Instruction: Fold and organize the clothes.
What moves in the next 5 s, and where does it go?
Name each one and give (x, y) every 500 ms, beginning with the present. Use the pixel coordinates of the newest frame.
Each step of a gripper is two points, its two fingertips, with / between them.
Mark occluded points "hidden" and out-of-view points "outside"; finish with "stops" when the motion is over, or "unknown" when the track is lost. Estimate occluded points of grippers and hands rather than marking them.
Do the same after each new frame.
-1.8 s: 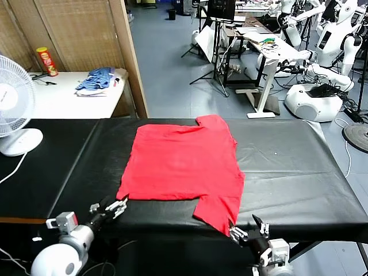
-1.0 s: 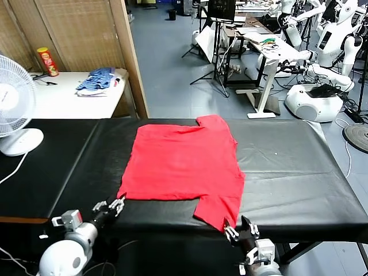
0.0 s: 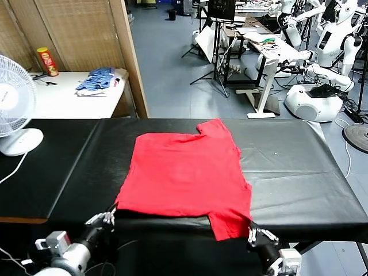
red T-shirt with bear print: (190, 179) (190, 172) (189, 166) (189, 159) (189, 159) (189, 160) (186, 169) (183, 180) stops
robot's left gripper: (118, 200)/(120, 200) (120, 170)/(121, 170) (122, 167)/(124, 167) (114, 172)/(131, 171) (119, 185)/(137, 183) (123, 186)/(125, 186) (119, 198)/(121, 198) (106, 214)/(121, 215) (104, 186)/(127, 185) (116, 155)/(134, 153) (124, 153)/(141, 151)
robot's right gripper: (241, 200)/(239, 200) (239, 169)/(237, 169) (235, 160)/(231, 161) (248, 174)/(228, 179) (241, 187)/(230, 190) (240, 189)/(238, 189) (242, 208)/(240, 209) (252, 209)/(235, 214) (256, 164)/(234, 168) (241, 141)/(223, 143) (231, 142)/(215, 143)

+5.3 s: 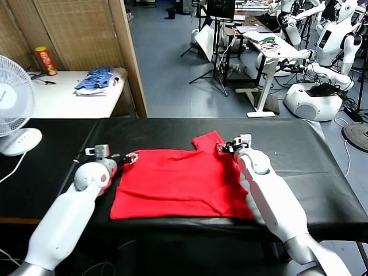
red T-shirt with bear print: (183, 182) (181, 180) (177, 182) (179, 190) (179, 195) (179, 195) (179, 195) (178, 194) (176, 193) (176, 193) (164, 191)
robot's left gripper: (131, 153)/(138, 153) (131, 150)/(133, 150) (127, 156)/(129, 156) (127, 173)/(128, 173) (123, 188)/(127, 189) (112, 181)/(134, 182) (116, 179)/(136, 177) (122, 179)/(124, 179) (117, 173)/(125, 173) (108, 177)/(129, 175) (112, 190)/(125, 187)
robot's right gripper: (224, 144)/(217, 145) (221, 138)/(220, 138) (230, 150)/(229, 150) (232, 178)/(231, 178) (234, 183)/(230, 184) (257, 165)/(236, 167) (240, 167)/(222, 168) (232, 170)/(230, 170) (235, 171)/(225, 172) (246, 169)/(225, 171) (246, 168)/(225, 170)

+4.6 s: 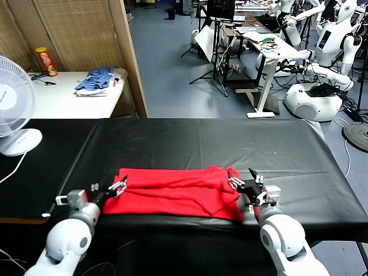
red T-shirt with bear print: (176, 193) (160, 191) (145, 188) (129, 186) (150, 186) (155, 187) (154, 189) (154, 189) (154, 189) (154, 189) (133, 183)
robot's left gripper: (108, 180)/(128, 178) (114, 190)/(124, 188) (106, 181)/(109, 181) (78, 169)/(81, 170) (151, 174)/(154, 174) (167, 175)/(174, 176) (142, 168)/(163, 169) (114, 176)/(135, 174) (113, 187)/(130, 181) (124, 186)/(131, 182) (109, 176)/(111, 175)
robot's right gripper: (246, 168)/(224, 170) (246, 168)/(225, 170) (247, 167)/(225, 169) (249, 170)/(226, 172) (255, 174)/(232, 175) (247, 173)/(224, 175) (213, 169)/(192, 175) (199, 172)/(180, 182) (202, 163)/(182, 169) (205, 161)/(184, 167) (225, 165)/(202, 170)

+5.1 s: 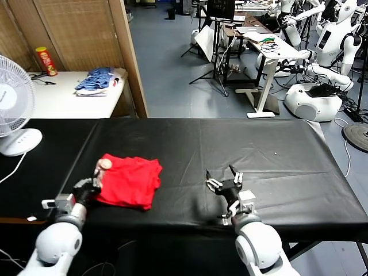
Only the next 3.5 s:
red T-shirt with bear print: (128, 181) (84, 172) (104, 177) (123, 182) (127, 183) (132, 181) (139, 180) (146, 179)
robot's left gripper: (100, 172)/(103, 172) (55, 146)/(58, 147) (122, 170)/(125, 170) (149, 170)/(164, 174) (123, 155)/(147, 160) (105, 161)/(131, 164) (100, 172)/(125, 173) (100, 190)/(124, 191)
robot's right gripper: (227, 167)/(204, 171) (227, 172)/(204, 176) (231, 176)/(208, 179) (206, 184)/(186, 189) (169, 177)/(151, 179) (151, 172)/(148, 173) (198, 157)/(186, 168) (241, 178)/(219, 187)

